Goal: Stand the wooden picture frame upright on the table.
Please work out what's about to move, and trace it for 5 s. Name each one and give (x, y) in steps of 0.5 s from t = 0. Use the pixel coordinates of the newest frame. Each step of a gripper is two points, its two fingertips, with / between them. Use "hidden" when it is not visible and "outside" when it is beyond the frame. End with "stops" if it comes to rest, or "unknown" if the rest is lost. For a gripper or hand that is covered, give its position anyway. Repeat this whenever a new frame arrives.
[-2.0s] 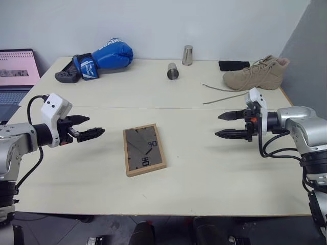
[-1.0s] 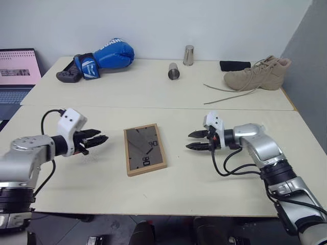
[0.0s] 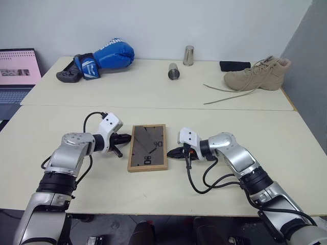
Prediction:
wooden picture frame: (148, 147) (147, 147) (152, 148) (162, 148) (166, 148) (166, 148) (166, 148) (158, 145) (160, 144) (164, 140) (168, 126)
left gripper: (132, 138)/(131, 136) (133, 137)/(132, 136) (135, 146)/(133, 145) (143, 147)/(141, 145) (143, 149)/(141, 149) (147, 150)/(143, 153) (151, 150)/(145, 157) (158, 154)/(151, 159) (160, 153)/(155, 157) (157, 151)/(154, 154) (162, 139)/(159, 143)
right gripper: (167, 155)/(168, 154) (169, 156)/(170, 154) (183, 146)/(184, 145) (188, 144)/(189, 143) (190, 145)/(191, 144) (191, 150)/(192, 149) (187, 153)/(188, 152) (174, 153)/(175, 152) (175, 154)/(176, 153) (178, 154)/(179, 152) (200, 138)/(201, 135)

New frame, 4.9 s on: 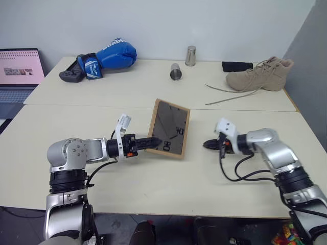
wooden picture frame: (169, 129) (167, 116) (166, 116) (166, 114) (169, 117) (169, 121) (173, 131) (176, 131) (176, 132) (182, 128) (177, 103)
left gripper: (162, 141)/(159, 144) (161, 133)/(157, 136) (160, 132)/(157, 136) (160, 132)/(156, 135) (163, 134)/(159, 137) (161, 136)/(157, 140) (166, 144)/(162, 148) (169, 145)/(165, 149) (170, 144)/(166, 150) (146, 135)/(142, 140) (141, 133)/(127, 126)
right gripper: (203, 145)/(204, 144) (186, 107)/(191, 99) (168, 113)/(174, 102) (166, 119)/(172, 104) (174, 121)/(179, 107) (211, 132)/(216, 113) (197, 110)/(196, 123) (185, 113)/(187, 129) (182, 118)/(185, 127) (188, 118)/(190, 126) (177, 116)/(183, 114)

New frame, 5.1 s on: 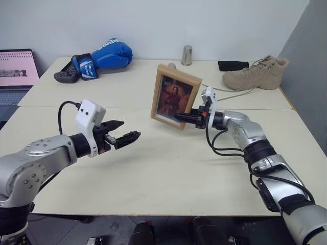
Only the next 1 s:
wooden picture frame: (175, 97) (173, 110) (173, 116)
right gripper: (174, 116)/(181, 111) (172, 128)/(179, 122) (174, 136)/(181, 129)

